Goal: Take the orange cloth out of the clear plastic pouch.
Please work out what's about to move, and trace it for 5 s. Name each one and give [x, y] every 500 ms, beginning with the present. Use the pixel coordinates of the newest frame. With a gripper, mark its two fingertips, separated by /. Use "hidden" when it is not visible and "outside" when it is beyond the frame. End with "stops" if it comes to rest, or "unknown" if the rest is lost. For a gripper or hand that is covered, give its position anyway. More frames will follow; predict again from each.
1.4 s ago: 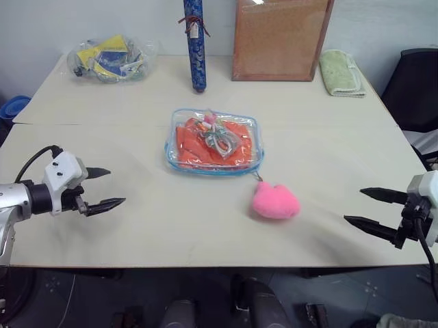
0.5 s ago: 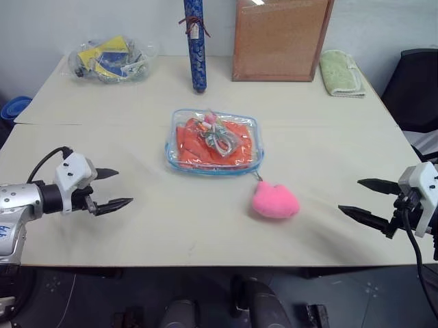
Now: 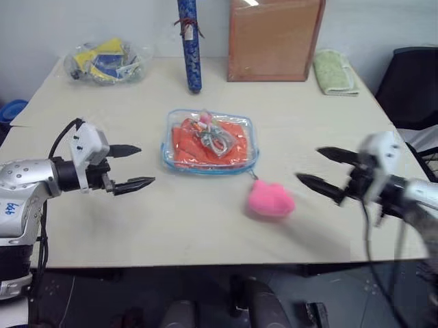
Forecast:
clear plastic pouch with blue trim: [210, 142] [208, 141] [206, 140] [206, 140] [203, 142] [200, 142] [204, 144] [205, 148] [202, 154] [197, 159] [196, 159]
orange cloth: [209, 144] [207, 143] [205, 142] [206, 142] [202, 143] [200, 143] [203, 145] [204, 150] [202, 156] [198, 160] [196, 160]
pink plush keychain: [271, 200] [269, 198] [268, 197] [267, 196] [263, 195] [261, 195] [267, 196] [271, 196] stops
small plastic packet with colorful cord: [214, 135] [212, 133] [211, 131] [274, 117] [369, 177] [384, 195] [389, 199] [391, 202] [394, 205] [393, 204] [393, 200]
left gripper: [142, 150]/[155, 178] [145, 147]/[160, 176] [149, 144]/[165, 173] [183, 149]/[196, 180] [230, 153]/[235, 189] [189, 146]/[192, 180] [166, 148]/[170, 172] [167, 163]/[169, 174] [164, 177]/[164, 179] [162, 182]/[160, 191] [172, 178]/[173, 197]
right gripper: [315, 150]/[295, 174] [274, 144]/[261, 161] [233, 139]/[227, 147] [272, 123]/[270, 128] [363, 179]/[361, 184] [376, 144]/[353, 164] [325, 152]/[310, 184] [309, 163]/[298, 197] [296, 173]/[289, 210] [305, 180]/[290, 207] [290, 198]/[283, 198]

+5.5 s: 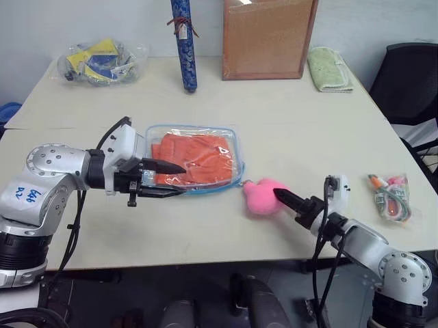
clear plastic pouch with blue trim: [192, 160] [192, 160] [193, 160] [191, 161] [190, 161] [189, 161] [190, 160] [197, 155] [221, 159] [224, 175] [224, 180]
orange cloth: [192, 161] [192, 161] [193, 161] [191, 162] [190, 163] [189, 162] [190, 161] [197, 157] [220, 161] [222, 176] [223, 180]
pink plush keychain: [266, 197] [268, 196] [236, 203] [219, 208] [220, 207] [219, 207] [216, 207] [206, 201] [164, 186] [147, 200] [149, 205]
left gripper: [186, 172]/[187, 191] [188, 172]/[189, 191] [196, 174]/[197, 193] [214, 184]/[212, 204] [224, 195]/[218, 213] [220, 202]/[216, 211] [214, 205]/[211, 212] [202, 196]/[199, 203] [157, 178]/[159, 185] [139, 189]/[144, 196] [123, 177]/[131, 194]
right gripper: [276, 189]/[273, 191] [277, 186]/[273, 191] [243, 192]/[240, 199] [223, 193]/[224, 222] [230, 185]/[233, 222] [235, 166]/[236, 200] [227, 170]/[229, 187] [235, 175]/[237, 181] [261, 182]/[263, 185] [271, 190]/[274, 199] [280, 176]/[275, 208]

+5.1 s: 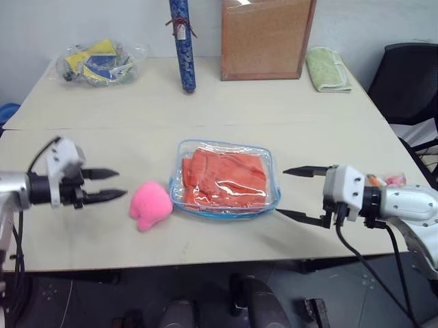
clear plastic pouch with blue trim: [224, 180] [223, 180] [224, 180] [230, 178] [236, 175] [237, 173] [238, 172] [239, 172] [239, 171] [237, 169] [243, 164]
orange cloth: [224, 180] [222, 180] [222, 181] [228, 179] [233, 176] [236, 175] [237, 174] [237, 173] [237, 172] [235, 170] [252, 196]
pink plush keychain: [151, 205] [149, 206] [149, 206] [159, 206] [168, 205] [174, 206] [176, 206] [177, 206] [178, 206] [178, 206] [177, 195]
left gripper: [120, 174]/[128, 192] [187, 183]/[181, 210] [183, 192]/[176, 216] [191, 189]/[188, 205] [198, 186]/[201, 194] [205, 188]/[208, 194] [207, 188]/[210, 193] [209, 188]/[212, 193] [209, 187]/[212, 192] [209, 186]/[212, 191] [200, 167]/[201, 172]
right gripper: [282, 172]/[275, 209] [271, 179]/[262, 217] [268, 189]/[260, 228] [270, 191]/[261, 229] [271, 192]/[262, 230] [261, 196]/[254, 215] [256, 190]/[250, 205] [250, 184]/[246, 195] [239, 182]/[237, 192] [234, 182]/[234, 186] [262, 207]/[262, 210]

